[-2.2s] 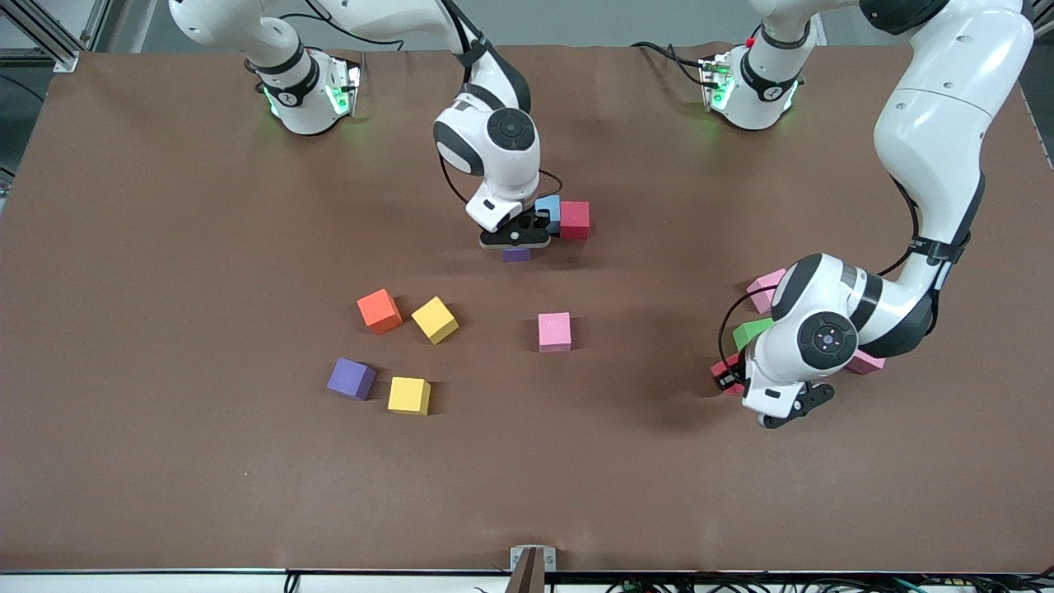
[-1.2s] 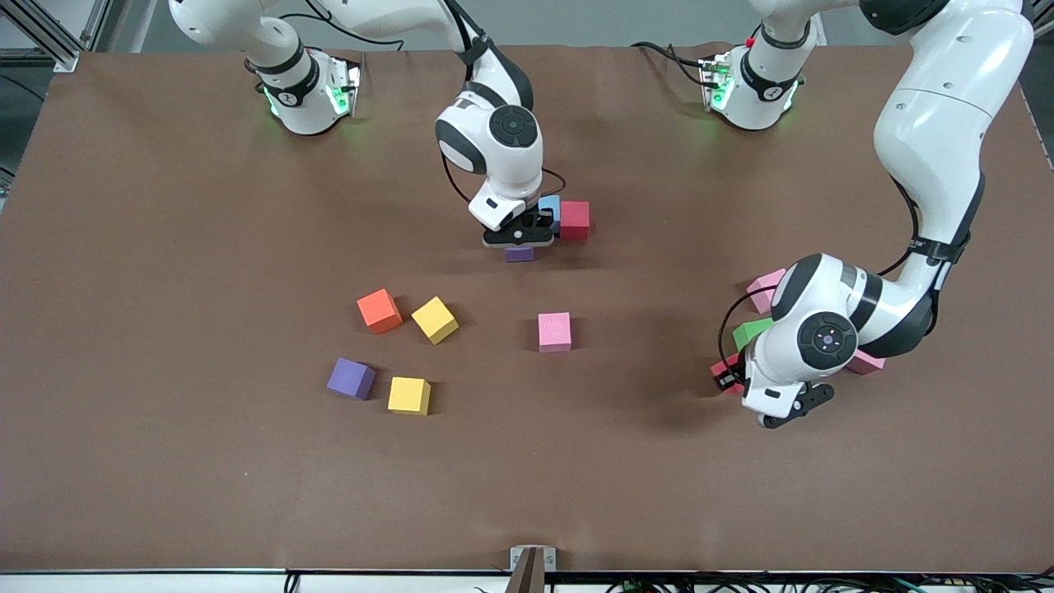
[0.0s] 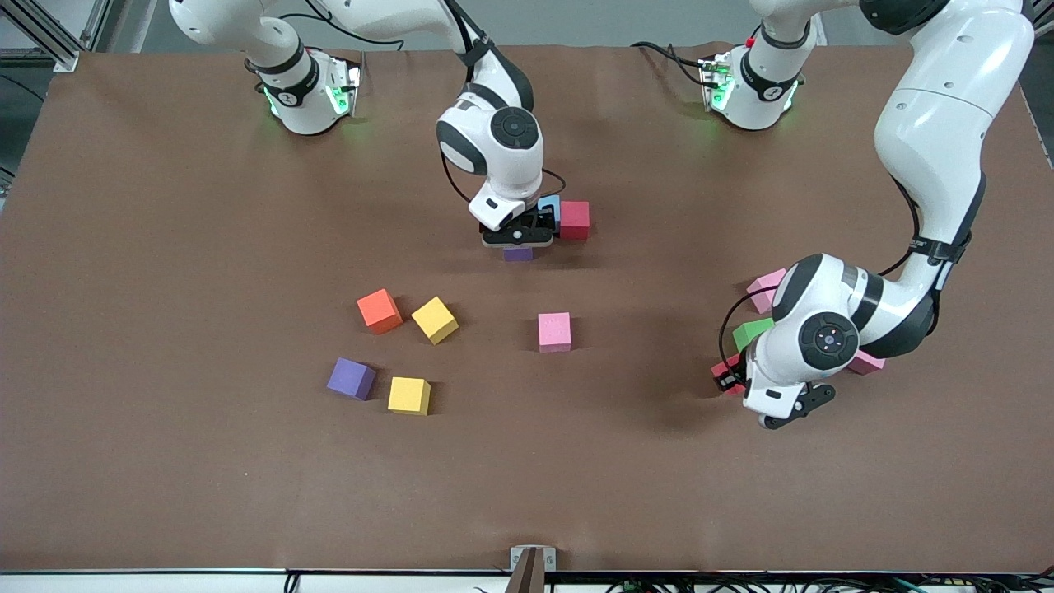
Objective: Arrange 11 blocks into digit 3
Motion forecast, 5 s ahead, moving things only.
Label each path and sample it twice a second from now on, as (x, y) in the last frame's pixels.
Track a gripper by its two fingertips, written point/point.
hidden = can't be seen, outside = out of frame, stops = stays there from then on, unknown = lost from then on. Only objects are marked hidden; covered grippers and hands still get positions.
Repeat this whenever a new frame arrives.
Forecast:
robot's right gripper: (497, 238)/(537, 237) (496, 239)/(537, 237) (470, 256)/(514, 262) (422, 282)/(463, 298) (365, 314)/(405, 332) (339, 344)/(379, 360) (329, 353)/(369, 365) (330, 355)/(372, 367) (323, 359)/(362, 375) (332, 362)/(371, 377) (329, 366)/(366, 378)

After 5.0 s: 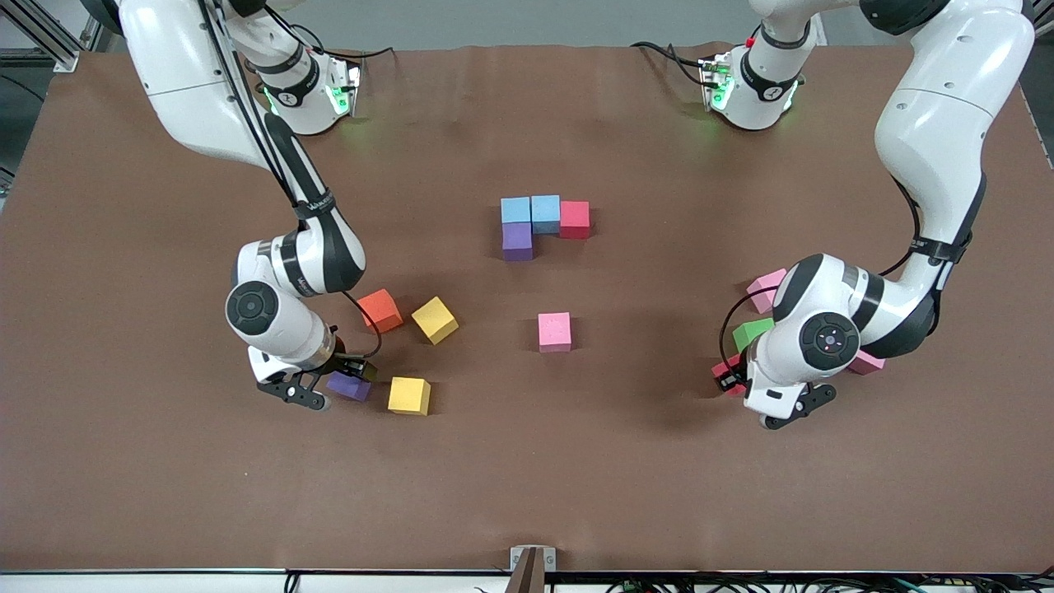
purple block: (349, 381) (348, 381) (346, 379) (365, 366) (429, 328) (481, 304) (512, 290) (513, 283) (514, 278) stops
robot's right gripper: (329, 366)/(365, 378) (326, 374)/(361, 384) (331, 378)/(356, 385) (344, 369)/(371, 371) (413, 329)/(442, 327) (483, 295)/(511, 291) (494, 298)/(520, 294) (499, 286)/(524, 283) (498, 283)/(523, 282) (503, 278)/(528, 277) (504, 274)/(529, 274)

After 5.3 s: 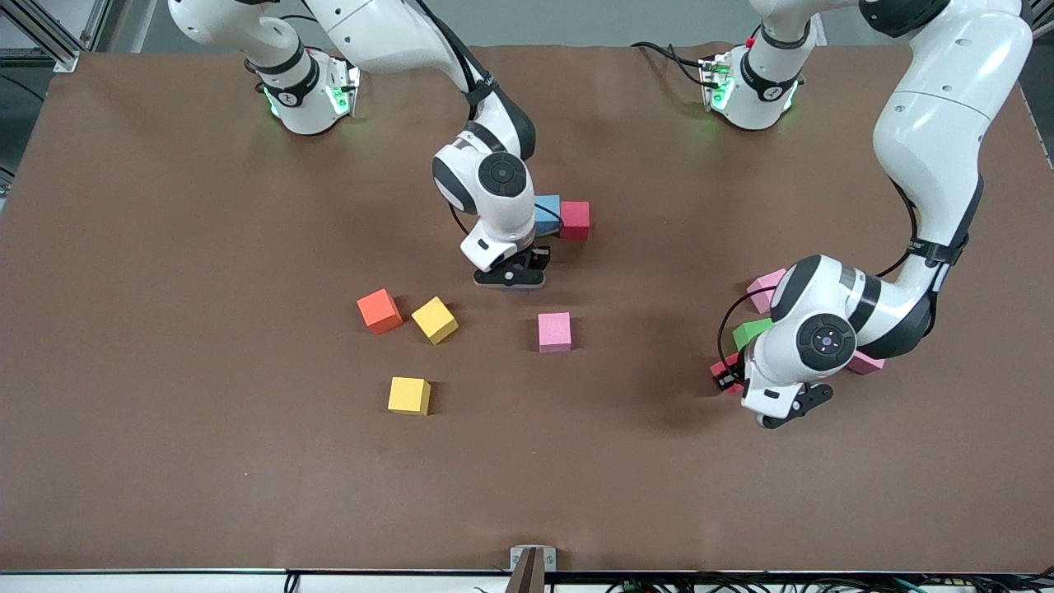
red block: (735, 374) (735, 374) (735, 374) (735, 374) (735, 374) (735, 374) (719, 366) stops
robot's left gripper: (725, 379)/(750, 366) (725, 379)/(750, 366) (725, 379)/(750, 366) (725, 379)/(750, 366) (725, 379)/(750, 366) (725, 379)/(749, 366) (714, 378)/(731, 356) (707, 377)/(718, 351) stops

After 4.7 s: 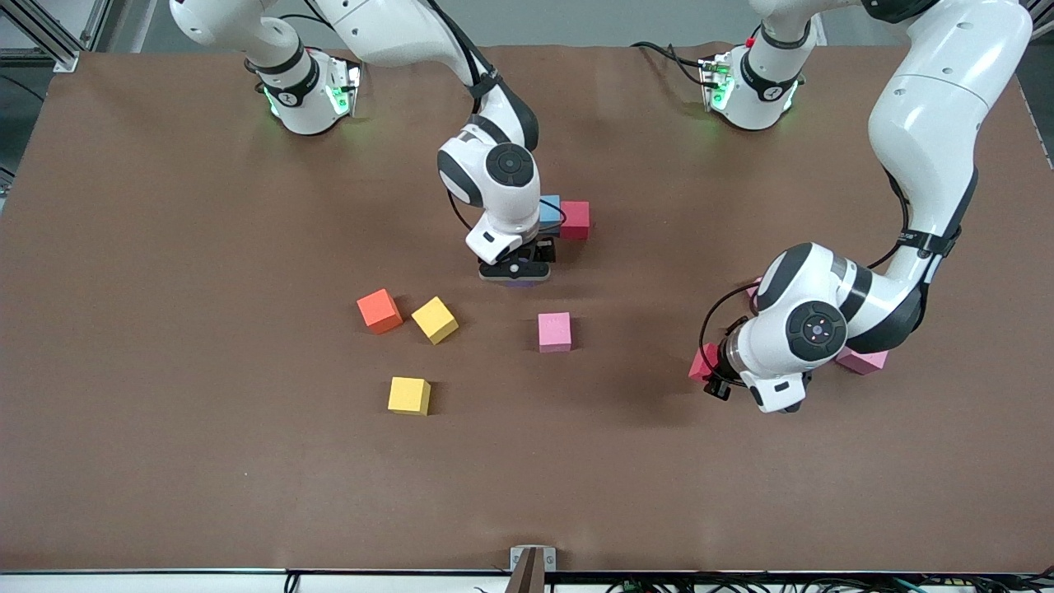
yellow block: (435, 320) (435, 320) (435, 320) (435, 320) (435, 320) (435, 320) (435, 321) (436, 322) (445, 323) (483, 318) (507, 305)
red block: (711, 364) (711, 364) (711, 364) (711, 364) (710, 364) (708, 363) (693, 353) (660, 324) (626, 285) (590, 265) (567, 271)
robot's left gripper: (710, 380)/(719, 354) (710, 380)/(719, 354) (710, 380)/(719, 354) (710, 380)/(719, 354) (708, 380)/(718, 354) (707, 380)/(717, 353) (693, 370)/(700, 344) (660, 340)/(666, 314) (628, 295)/(627, 270) (590, 274)/(587, 250) (567, 283)/(564, 259)
robot's right gripper: (496, 268)/(538, 267) (479, 268)/(523, 270) (448, 273)/(494, 280) (390, 289)/(434, 304) (406, 293)/(438, 323) (419, 305)/(447, 335) (422, 307)/(448, 335) (425, 310)/(445, 332) (432, 314)/(449, 330) (470, 309)/(493, 317) (489, 302)/(513, 301)

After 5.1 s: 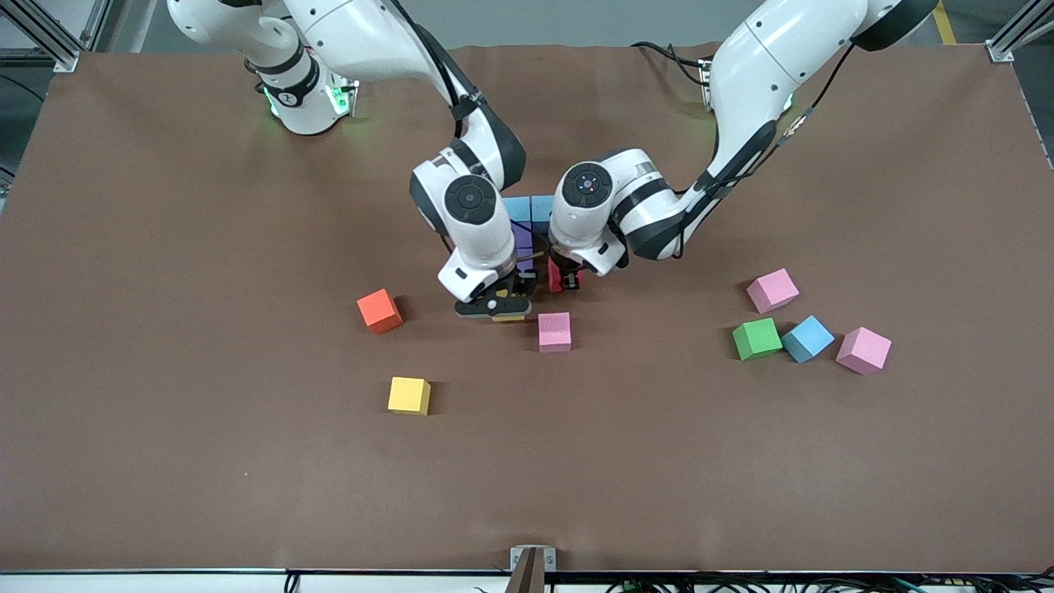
yellow block: (511, 303) (511, 303) (483, 311) (450, 329) (446, 331) (446, 331) (478, 328) (507, 317) (541, 306) (555, 296) (558, 293)
robot's left gripper: (565, 285)/(562, 261) (561, 290)/(558, 266) (556, 287)/(554, 263) (550, 281)/(549, 258) (550, 283)/(549, 258) (552, 286)/(551, 248) (572, 278)/(572, 238) (646, 314)/(656, 271) (696, 333)/(728, 302) (743, 337)/(786, 318) (750, 340)/(793, 328)
robot's right gripper: (493, 300)/(517, 298) (495, 301)/(519, 299) (465, 315)/(489, 315) (437, 323)/(460, 329) (436, 322)/(459, 329) (436, 321)/(459, 329) (465, 320)/(488, 325) (495, 318)/(519, 319) (521, 305)/(545, 304) (533, 295)/(557, 293) (533, 295)/(556, 293)

